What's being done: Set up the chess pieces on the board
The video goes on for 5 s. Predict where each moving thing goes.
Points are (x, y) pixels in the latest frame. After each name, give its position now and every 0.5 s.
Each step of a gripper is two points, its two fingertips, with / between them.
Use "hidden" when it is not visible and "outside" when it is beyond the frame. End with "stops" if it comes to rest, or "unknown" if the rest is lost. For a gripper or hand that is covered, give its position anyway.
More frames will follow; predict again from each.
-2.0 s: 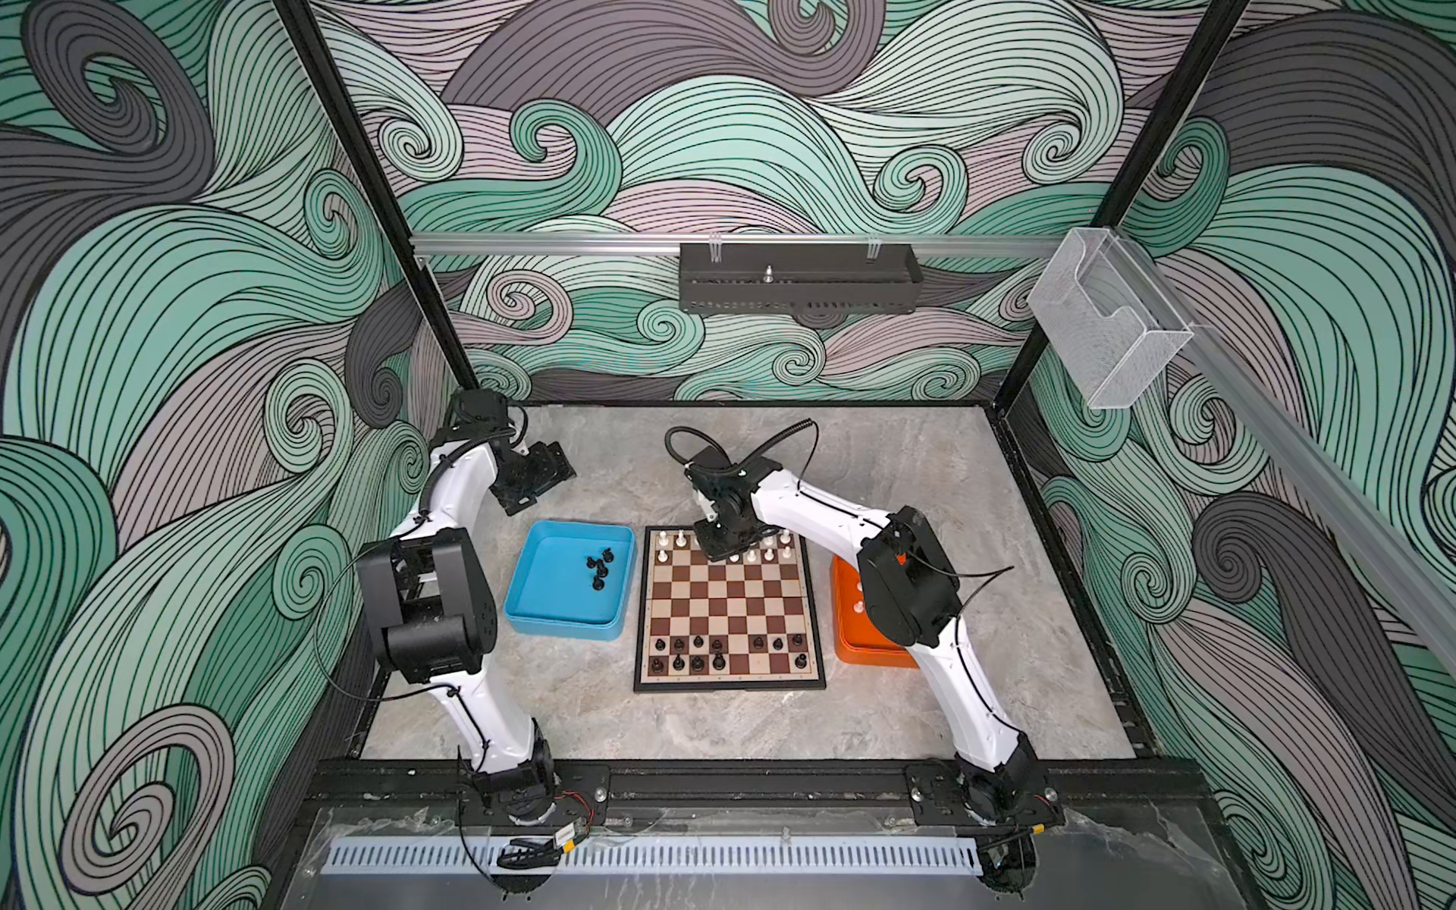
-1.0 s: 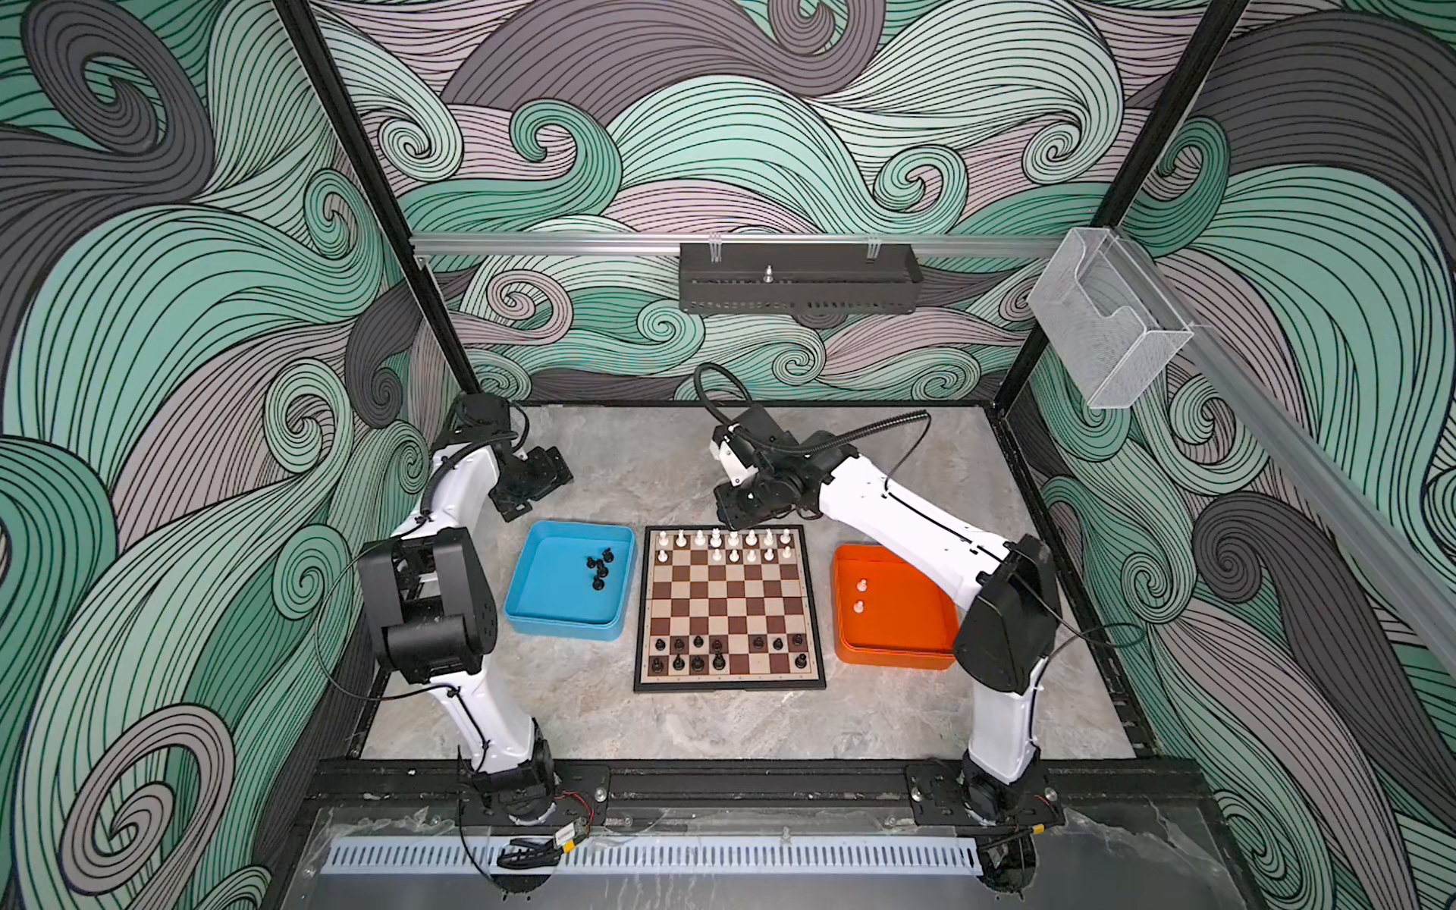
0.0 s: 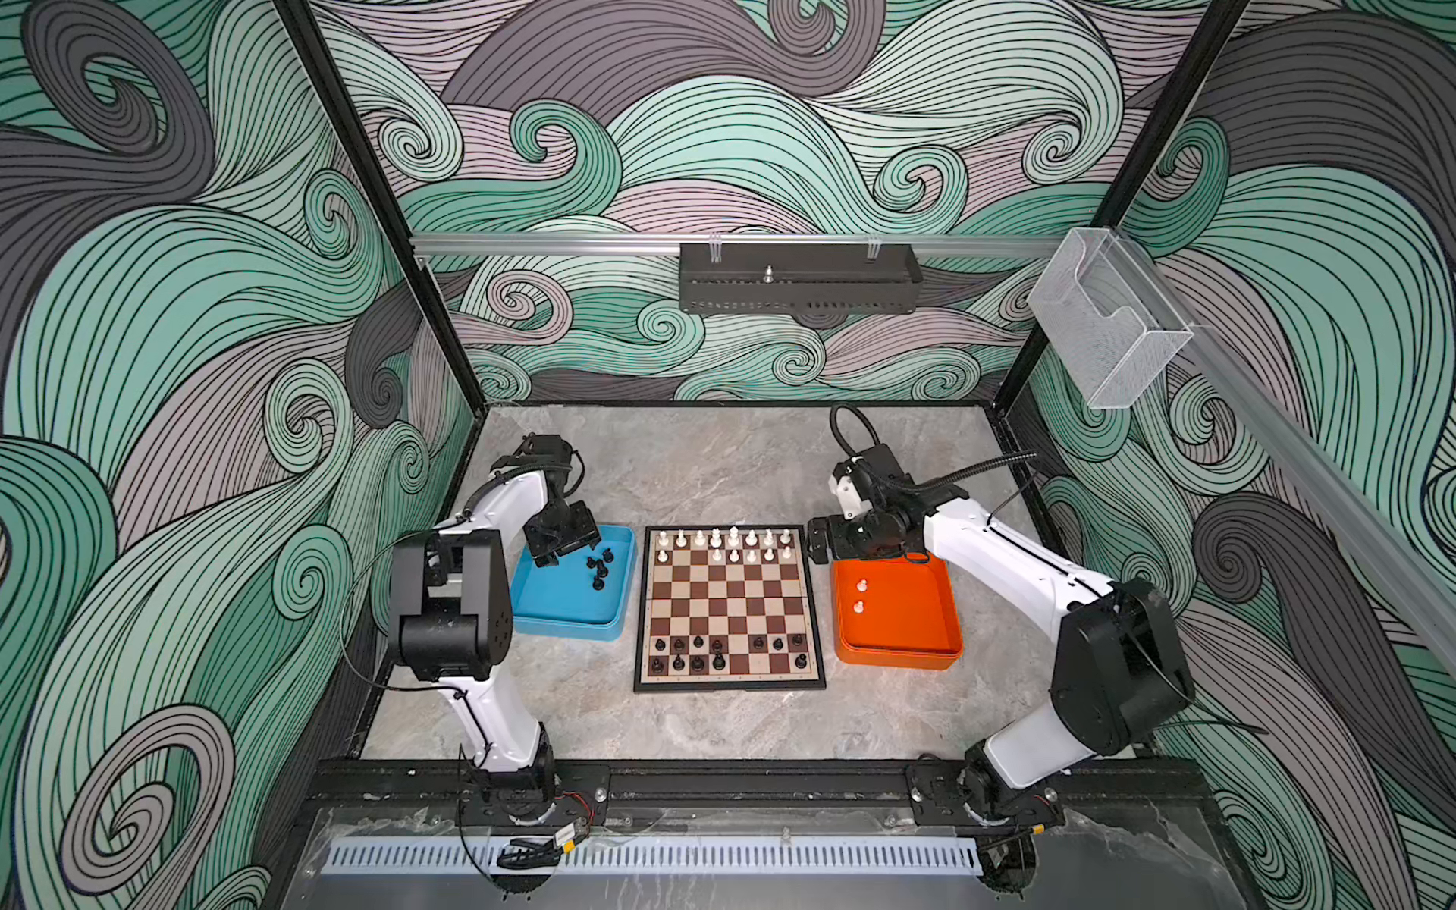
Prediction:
black pawn: (591, 562) (591, 562) (591, 562) (591, 562) (591, 562) (591, 562) (586, 561) (588, 558) (642, 576) (728, 610) (732, 621)
robot's left gripper: (559, 562)/(592, 547) (568, 567)/(594, 556) (575, 563)/(595, 554) (582, 562)/(596, 556) (587, 563)/(596, 559) (590, 562)/(595, 560) (587, 565)/(591, 563) (572, 557)/(577, 555) (637, 557)/(643, 557) (724, 608)/(730, 610) (732, 629)/(739, 631)

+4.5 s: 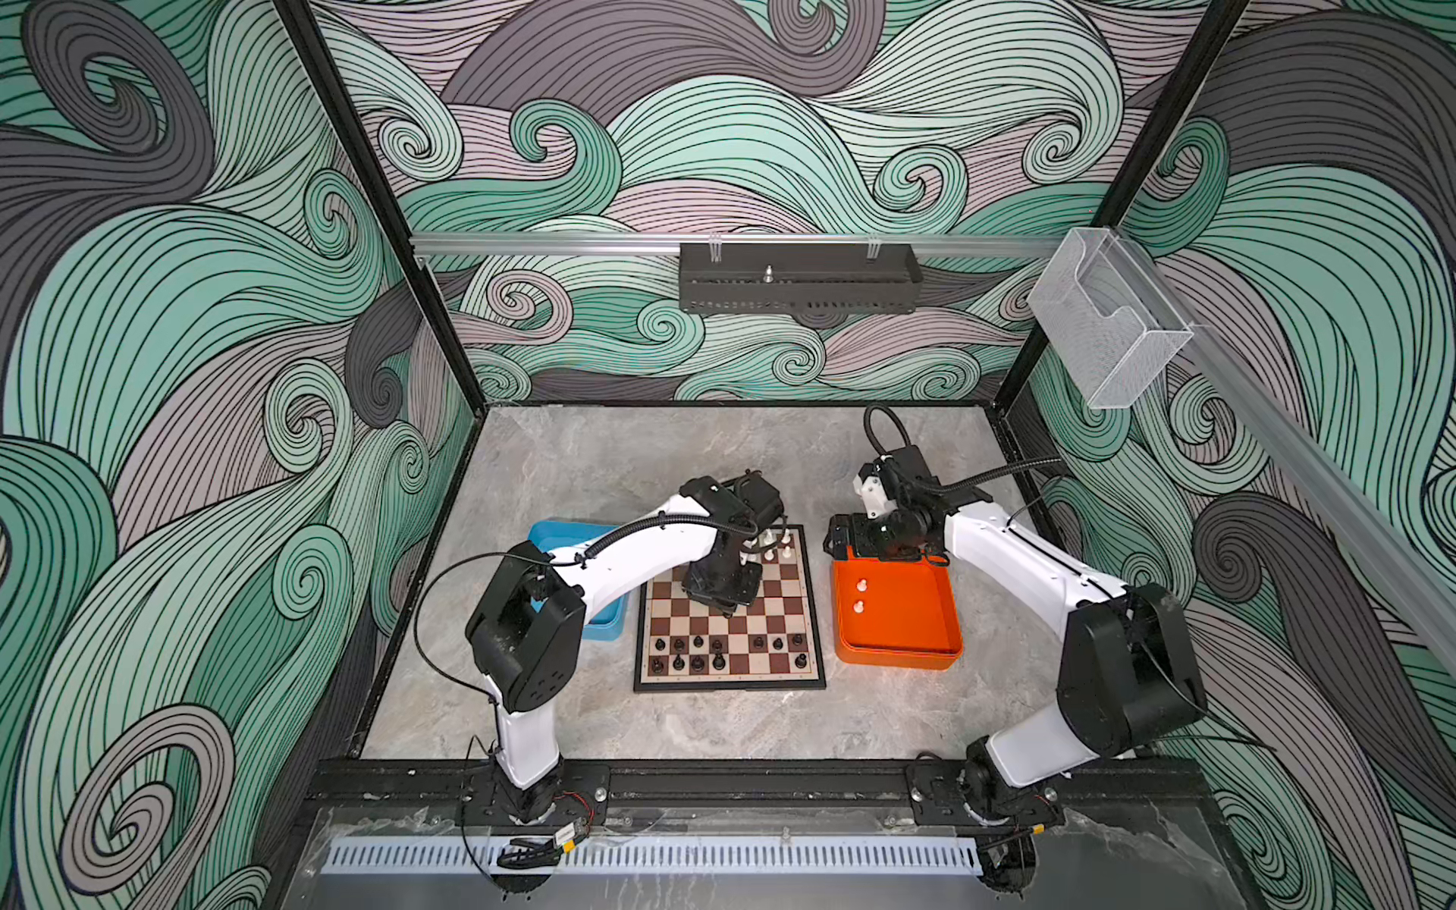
black pawn: (728, 610) (732, 621) (737, 633) stops
robot's left gripper: (724, 608)/(730, 610) (732, 629)/(739, 631) (736, 634)/(743, 636) (736, 637)/(744, 639) (737, 639)/(746, 642) (737, 639)/(746, 642) (735, 639)/(747, 643) (731, 623)/(748, 629) (688, 559)/(729, 566) (557, 526)/(615, 514) (530, 532)/(587, 512)
robot's right gripper: (825, 547)/(876, 549) (826, 547)/(877, 549) (827, 546)/(877, 549) (827, 547)/(878, 549) (827, 547)/(878, 549) (827, 547)/(878, 549) (827, 547)/(877, 549) (828, 546)/(878, 549) (836, 545)/(886, 553) (849, 571)/(895, 577) (860, 577)/(883, 580)

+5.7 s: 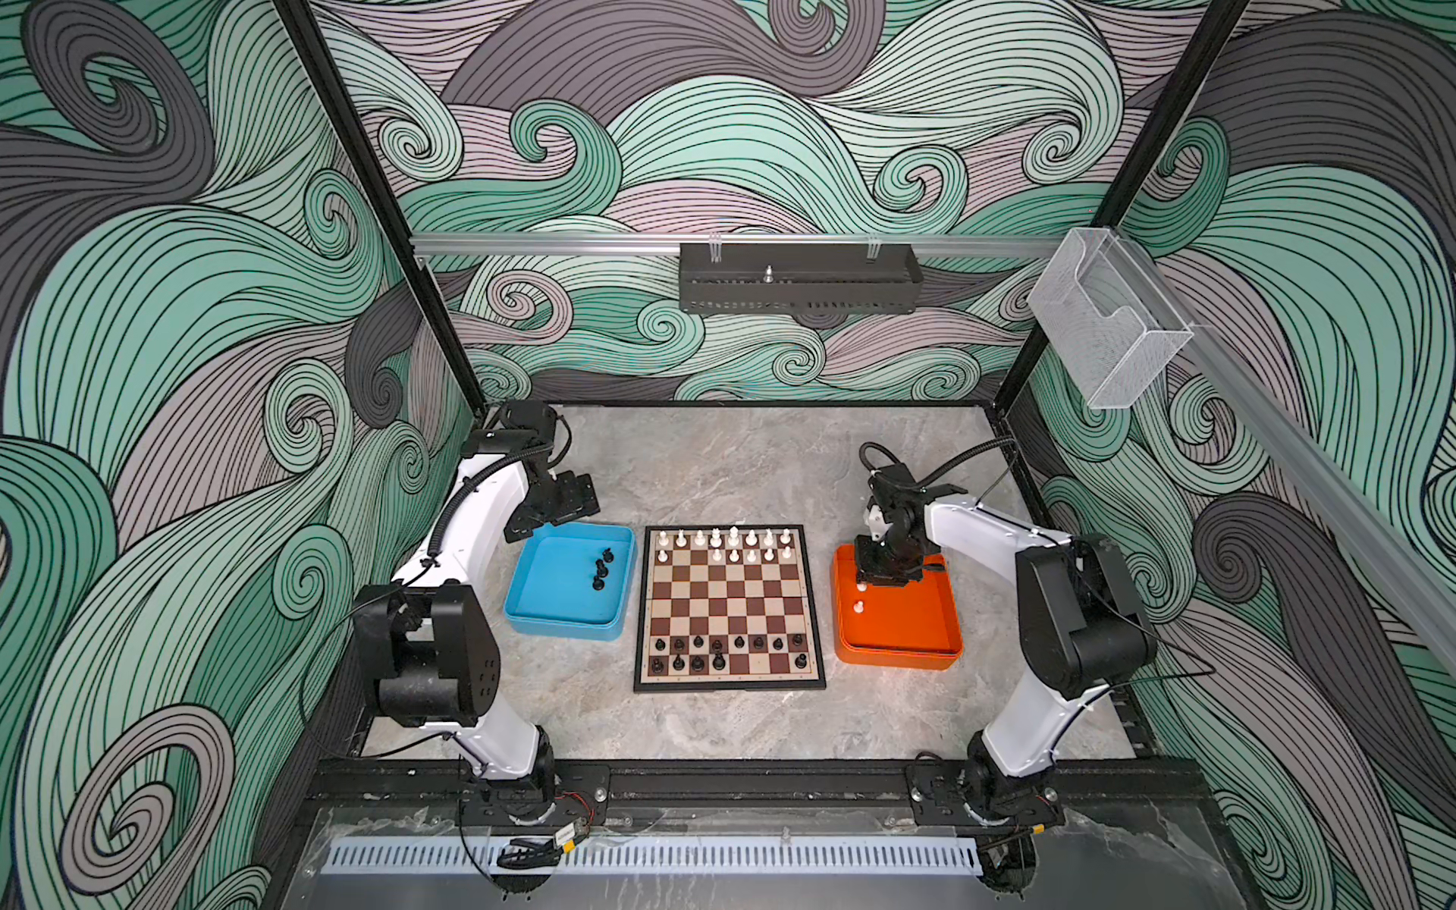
white pawn: (862, 587) (862, 587) (861, 579) (847, 568) (783, 539) (725, 548) (701, 553) stops
robot's right gripper: (858, 580)/(873, 582) (858, 580)/(868, 581) (858, 581)/(863, 581) (857, 564)/(862, 564) (780, 529)/(785, 528) (716, 533)/(721, 532) (701, 546)/(706, 544) stops

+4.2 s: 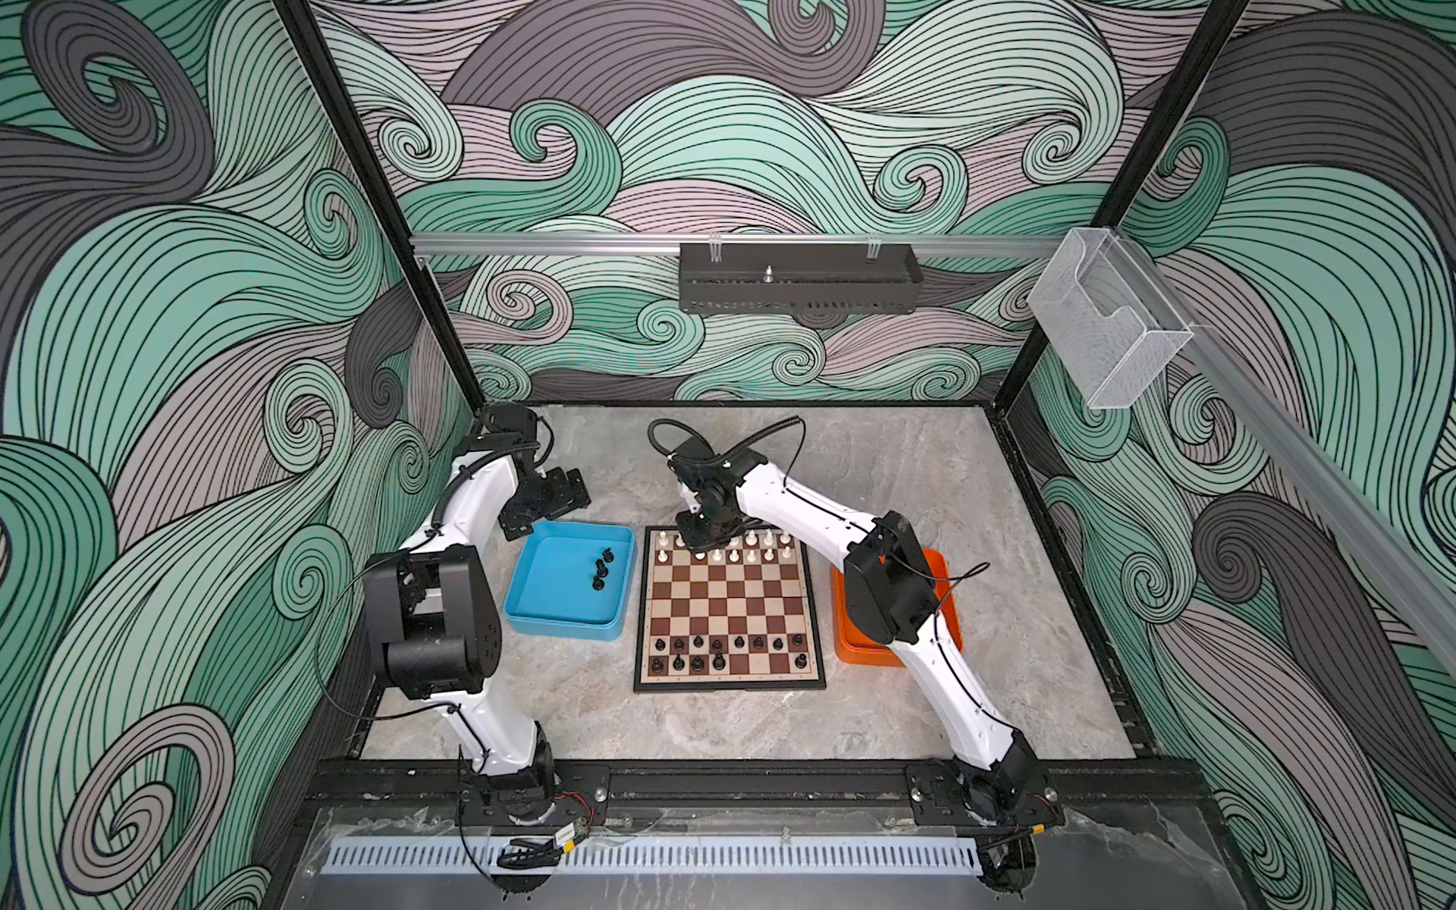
robot's left gripper: (534, 529)/(585, 505) (534, 530)/(584, 505) (535, 529)/(584, 504) (535, 528)/(584, 503) (535, 530)/(584, 504) (535, 563)/(585, 538) (556, 588)/(605, 569) (560, 565)/(604, 550) (577, 564)/(605, 555) (588, 564)/(610, 558) (593, 566)/(611, 562)
robot's right gripper: (696, 549)/(702, 547) (694, 550)/(701, 548) (693, 550)/(701, 548) (693, 546)/(704, 543) (706, 556)/(723, 549) (748, 543)/(798, 531) (784, 545)/(835, 540) (787, 546)/(838, 542) stops

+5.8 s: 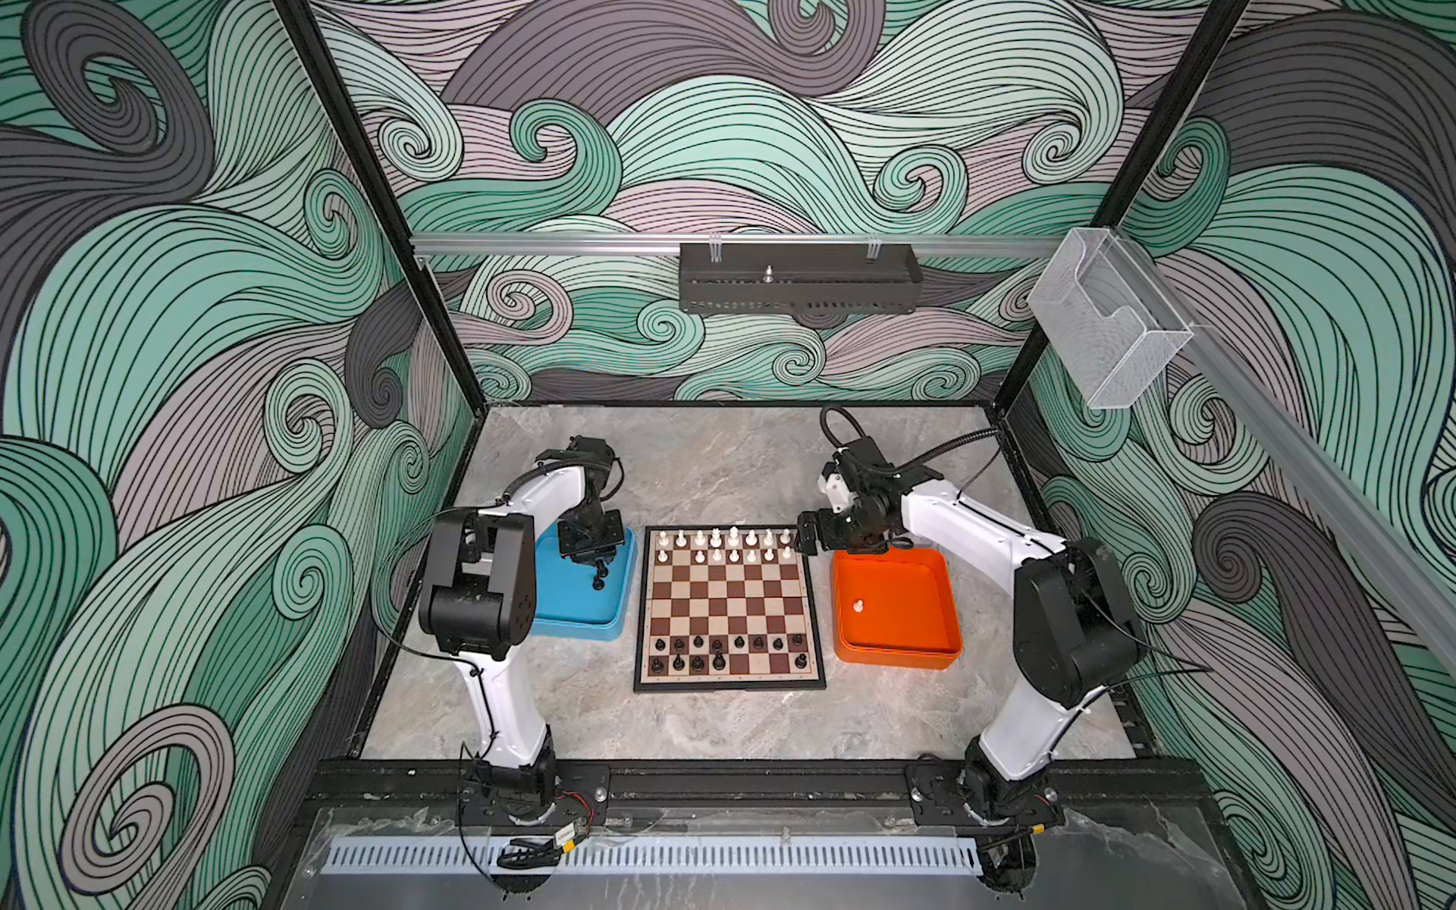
tall black chess piece: (601, 571) (601, 571) (596, 569) (642, 578) (689, 588) (722, 607) (737, 642) (741, 652) stops
robot's left gripper: (597, 564)/(609, 561) (598, 566)/(605, 565) (591, 565)/(599, 565) (601, 545)/(609, 545) (671, 564)/(679, 565) (728, 608)/(736, 611) (736, 639)/(745, 643) (737, 648)/(746, 653) stops
robot's right gripper: (796, 548)/(846, 547) (796, 548)/(846, 547) (797, 547)/(846, 547) (806, 535)/(856, 536) (830, 525)/(880, 532) (837, 525)/(887, 532) stops

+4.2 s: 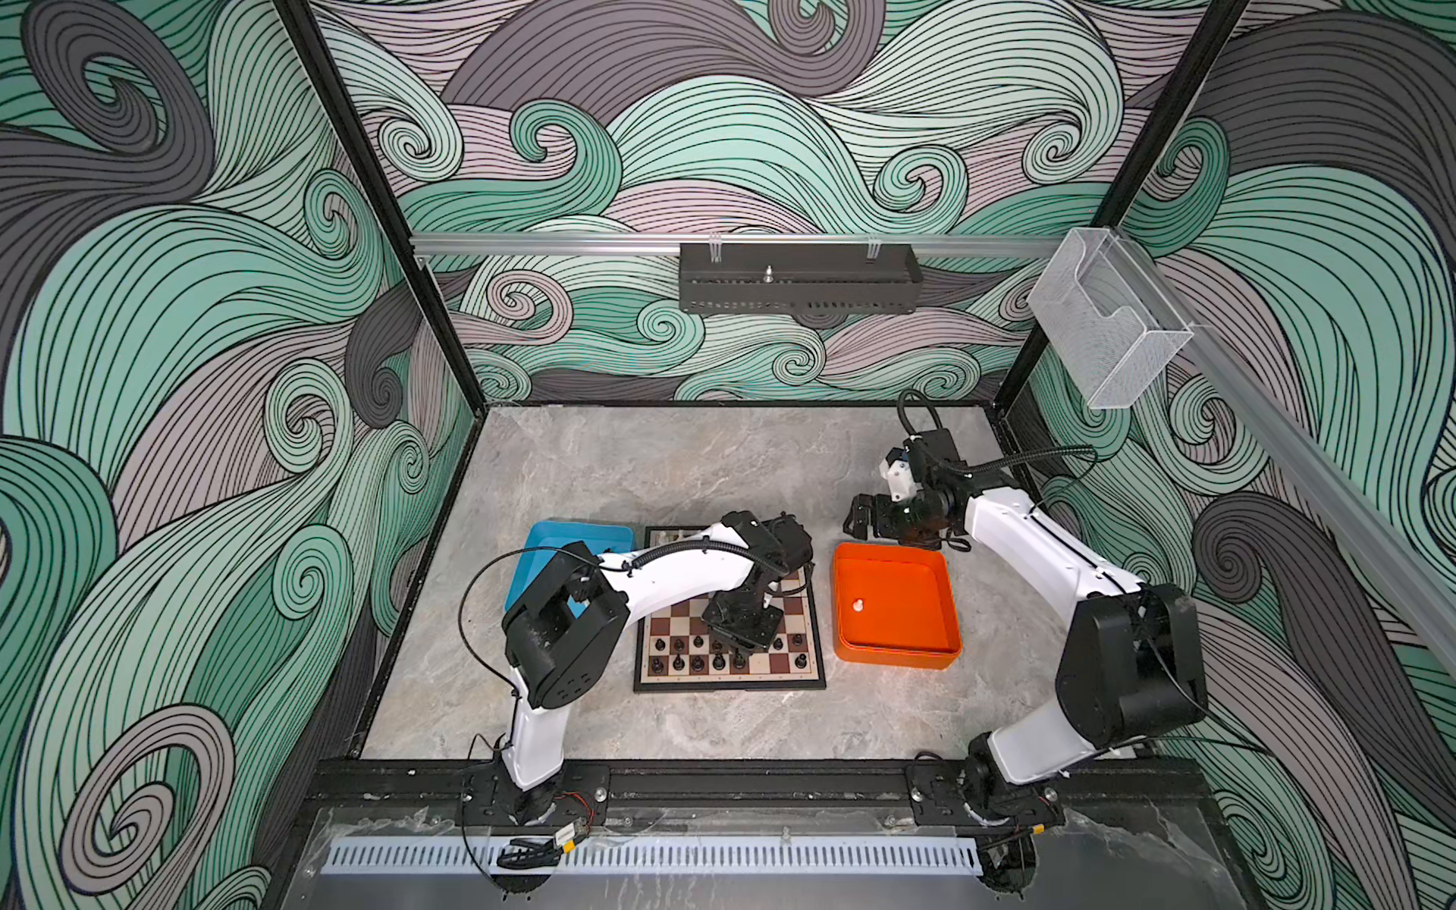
robot's left gripper: (738, 653)/(748, 658) (737, 655)/(748, 660) (737, 655)/(748, 660) (737, 655)/(748, 660) (732, 651)/(749, 660) (741, 608)/(762, 618) (677, 551)/(713, 556) (582, 501)/(627, 489) (560, 504)/(604, 490) stops
robot's right gripper: (845, 528)/(896, 536) (846, 531)/(896, 539) (845, 531)/(896, 539) (845, 531)/(896, 539) (845, 531)/(896, 539) (845, 529)/(896, 537) (853, 528)/(904, 539) (858, 565)/(911, 577) (854, 585)/(893, 592) (855, 598)/(876, 601) (854, 597)/(870, 599)

